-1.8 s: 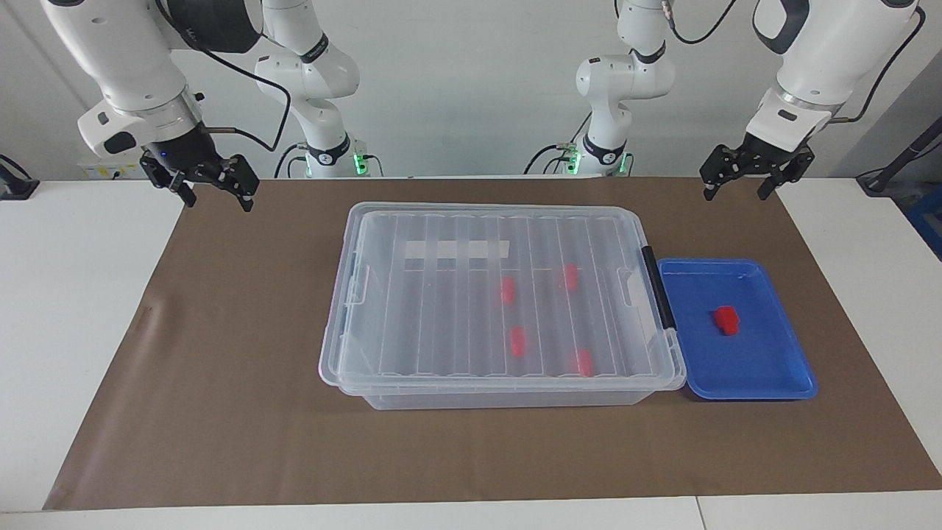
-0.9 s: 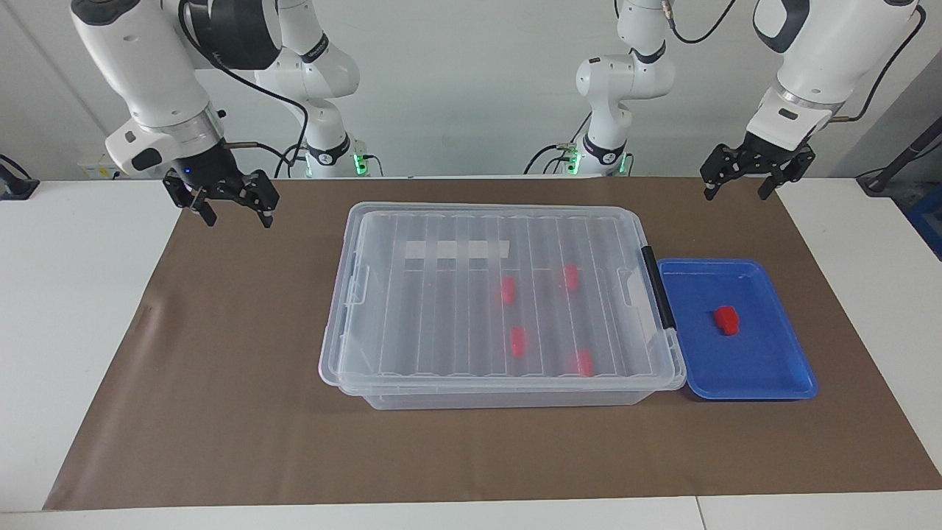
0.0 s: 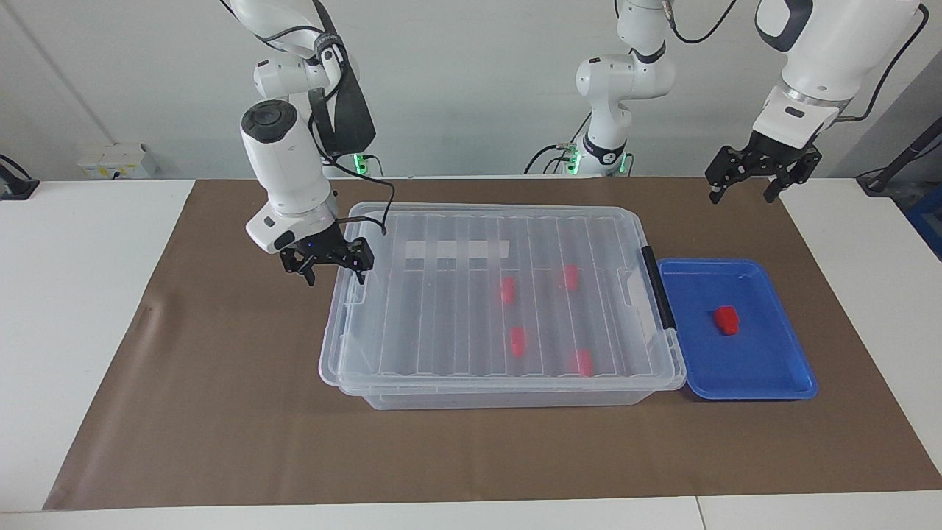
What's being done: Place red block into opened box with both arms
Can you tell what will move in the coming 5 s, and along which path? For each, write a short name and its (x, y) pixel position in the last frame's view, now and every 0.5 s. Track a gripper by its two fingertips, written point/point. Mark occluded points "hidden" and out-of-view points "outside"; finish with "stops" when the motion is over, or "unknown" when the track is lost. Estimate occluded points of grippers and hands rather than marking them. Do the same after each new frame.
clear plastic lid: (497, 292) (479, 292) (460, 293) (438, 293) (418, 292) (405, 292) stops
red block: (727, 319) (727, 319) (727, 319) (727, 319) (727, 319) (734, 321) (738, 320) (737, 300) (675, 286) (634, 294) (615, 312)
robot's left gripper: (717, 199)/(768, 198) (739, 207)/(789, 204) (746, 253)/(795, 249) (735, 304)/(778, 301) (715, 319)/(755, 316) (722, 324)/(747, 322) (726, 324)/(740, 323) (728, 303)/(744, 301) (661, 285)/(676, 281) (620, 295)/(636, 291) (599, 315)/(614, 312)
robot's right gripper: (314, 282)/(360, 281) (289, 286)/(336, 288) (265, 287)/(312, 291) (245, 284)/(291, 291) (228, 280)/(274, 288) (214, 276)/(260, 285) (210, 274)/(256, 283) (202, 264)/(250, 273) (189, 214)/(240, 223) (187, 205)/(238, 215) (187, 205)/(238, 215)

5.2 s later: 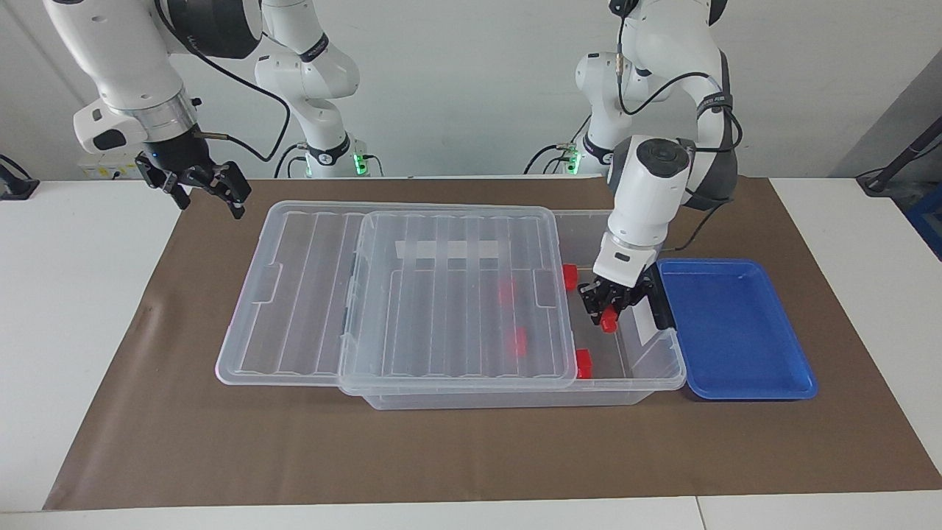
red block: (608, 318) (600, 330) stops
robot's left gripper: (597, 321)/(612, 318) (591, 333)/(605, 331) (585, 337)/(599, 335) (585, 337)/(599, 335) (581, 337)/(612, 333) (586, 327)/(618, 321) (598, 303)/(631, 295) (649, 247)/(695, 234) (741, 202)/(792, 194) (725, 201)/(776, 194) (718, 199)/(768, 194)
robot's right gripper: (187, 205)/(238, 215) (187, 205)/(237, 215) (186, 205)/(237, 215) (186, 205)/(237, 215) (186, 205)/(236, 215) (186, 206)/(236, 215) (186, 206)/(236, 215) (181, 214)/(232, 221) (179, 267)/(208, 268) (217, 298)/(218, 298) (247, 304)/(248, 304)

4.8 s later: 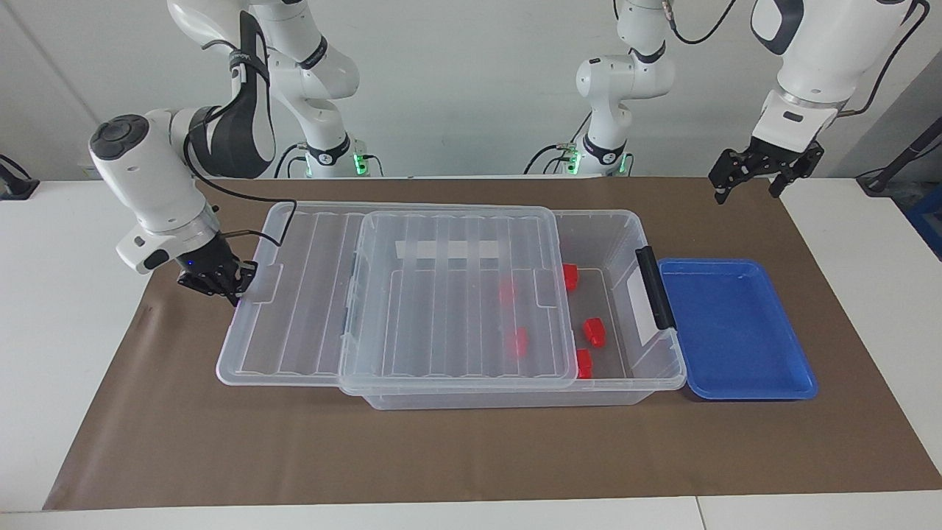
clear plastic lid: (400, 292) (423, 292) (448, 292) (470, 292) (480, 292) (485, 292) (496, 292) stops
robot's right gripper: (238, 302)/(239, 302) (262, 306)/(262, 306) (289, 307)/(290, 307) (306, 307)/(307, 307) (317, 306)/(317, 305) (322, 306)/(323, 306) (332, 306)/(332, 306) (322, 308)/(322, 308) (275, 284)/(276, 284) (214, 217)/(253, 219) (204, 196)/(256, 201)

